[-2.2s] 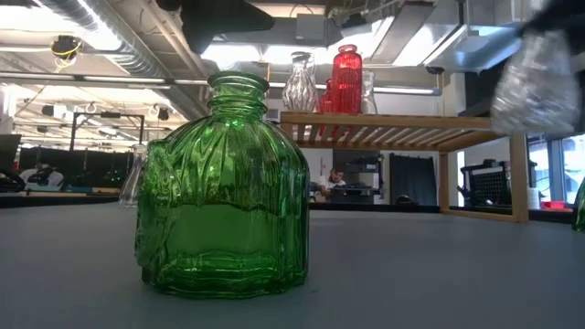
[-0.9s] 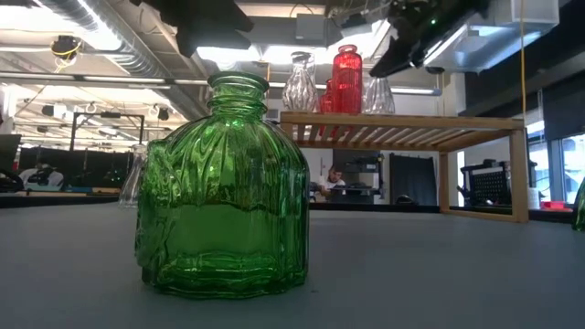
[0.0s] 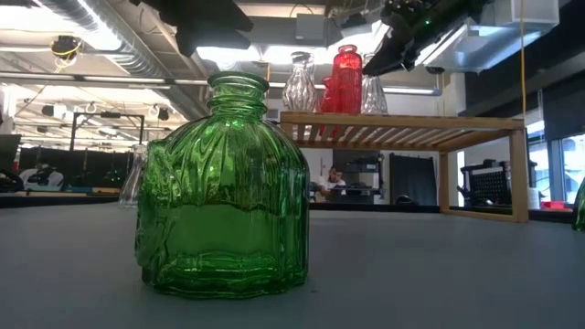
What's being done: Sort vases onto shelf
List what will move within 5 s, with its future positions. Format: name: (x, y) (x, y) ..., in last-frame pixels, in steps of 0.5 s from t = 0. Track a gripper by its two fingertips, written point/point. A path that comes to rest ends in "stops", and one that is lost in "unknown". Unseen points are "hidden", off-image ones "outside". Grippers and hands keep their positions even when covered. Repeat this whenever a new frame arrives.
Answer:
clear flared glass vase: (138, 176) (138, 176) (138, 176) (138, 176) (138, 176) (138, 176) (138, 176) (138, 176) (142, 175) (168, 149) (199, 118)
robot's left gripper: (251, 45)/(253, 29) (251, 45)/(253, 29) (251, 45)/(253, 29) (239, 39)/(244, 23) (182, 90)/(201, 85) (136, 127)/(160, 131) (126, 151)/(150, 157) (132, 171)/(156, 177) (143, 171)/(156, 175) (169, 157)/(177, 158) (208, 108)/(211, 104)
robot's right gripper: (363, 74)/(365, 76) (363, 74)/(366, 78) (374, 49)/(379, 55) (404, 7)/(401, 23) (415, 40)/(403, 53) (418, 43)/(406, 56) (419, 45)/(407, 58) (419, 45)/(407, 58) (418, 44)/(406, 57) (416, 40)/(405, 53) (453, 9)/(426, 38)

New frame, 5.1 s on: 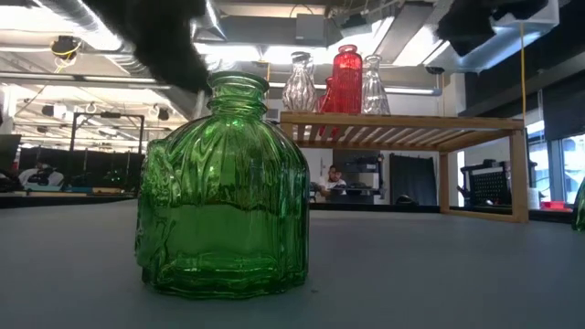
clear flared glass vase: (206, 111) (320, 108) (429, 144) (448, 163) (448, 163) (448, 163) (448, 163) (445, 145) (441, 115) (430, 94) (411, 87)
robot's left gripper: (217, 98)/(218, 92) (324, 81)/(332, 71) (429, 121)/(449, 112) (426, 121)/(462, 107) (421, 67)/(458, 37) (396, 22)/outside (320, 47)/(340, 31) (287, 91)/(305, 80) (282, 99)/(297, 89) (278, 87)/(292, 73) (278, 87)/(292, 73)
robot's right gripper: (468, 2)/(437, 34) outside/(493, 24) (555, 33)/(510, 68) (542, 39)/(502, 71) (547, 37)/(491, 78) (540, 29)/(476, 78) (516, 67)/(462, 104) (455, 115)/(422, 137) (427, 121)/(415, 130) (427, 12)/(421, 24) (410, 16)/(410, 21)

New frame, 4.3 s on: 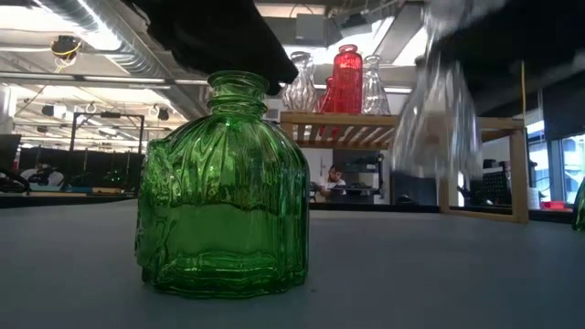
clear flared glass vase: (438, 97) (419, 89) (400, 82) (384, 79) (379, 82) stops
robot's right gripper: (427, 56)/(420, 64) (421, 12)/(419, 19) (391, 35)/(393, 40) (375, 66)/(378, 69) (369, 71)/(372, 73) (366, 71)/(373, 76) (383, 48)/(389, 54) (475, 16)/(473, 34) (581, 80)/(581, 89) outside outside

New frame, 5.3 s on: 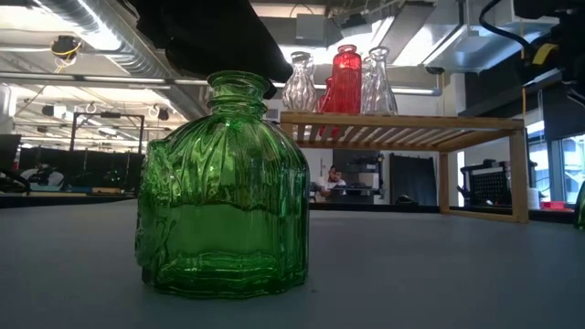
slim green glass vase: (583, 197) (559, 135) (510, 73) (461, 72) (423, 81) (405, 92) (400, 97) stops
robot's left gripper: (276, 95)/(289, 79) (276, 94)/(289, 80) (277, 94)/(290, 78) (280, 90)/(294, 72) (283, 87)/(292, 69) (278, 79)/(281, 66) (282, 83)/(288, 70) (282, 83)/(288, 70) (282, 83)/(288, 71) (279, 75)/(286, 63) (233, 37)/outside
robot's right gripper: outside (571, 107)/(567, 110) (507, 3)/(505, 13) (465, 25)/(468, 27) (429, 69)/(432, 70) (403, 86)/(407, 87) (398, 89)/(402, 90) (396, 88)/(402, 91) (404, 61)/(412, 66) (399, 1)/(403, 15) outside

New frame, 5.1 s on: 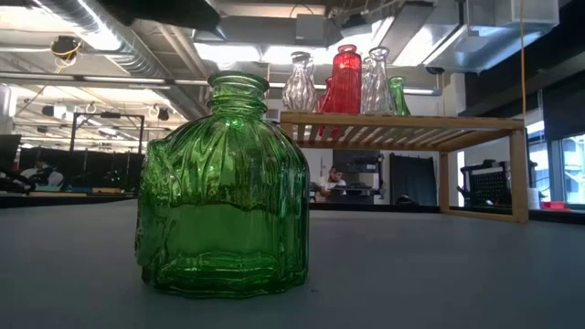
wide green glass vase: (224, 189) (224, 189) (224, 189) (224, 189) (224, 189) (224, 189) (224, 189) (223, 184) (274, 133) (343, 88) (401, 63)
robot's left gripper: (220, 26)/outside (155, 18)/outside (129, 86)/(40, 4) (115, 176)/(24, 164) (34, 251)/outside (84, 234)/(25, 228) (139, 249)/(86, 255) (143, 254)/(95, 260) (124, 235)/(37, 228) (159, 86)/(88, 13) (182, 55)/outside
robot's right gripper: outside outside outside (432, 45)/(381, 129) (347, 24)/(329, 122) outside/(288, 70) (215, 57)/(246, 131) (214, 107)/(228, 132) (244, 96)/(247, 105) outside outside

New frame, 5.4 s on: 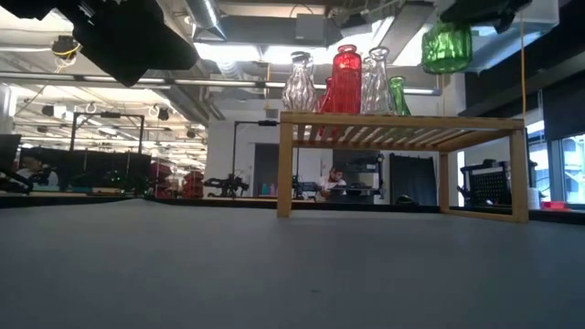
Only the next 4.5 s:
wide green glass vase: (447, 44) (425, 74) (410, 95) (403, 103) stops
robot's left gripper: (193, 63)/outside (205, 66)/outside (208, 58)/outside (208, 57)/outside (205, 56)/outside (169, 64)/(159, 18) (52, 43)/(63, 19) outside outside outside
robot's right gripper: (443, 18)/(443, 23) (420, 54)/(422, 56) (400, 85)/(402, 86) (393, 96)/(397, 98) (401, 75)/(409, 80) (420, 9)/(416, 22) outside/(424, 2) outside outside outside/(413, 3)

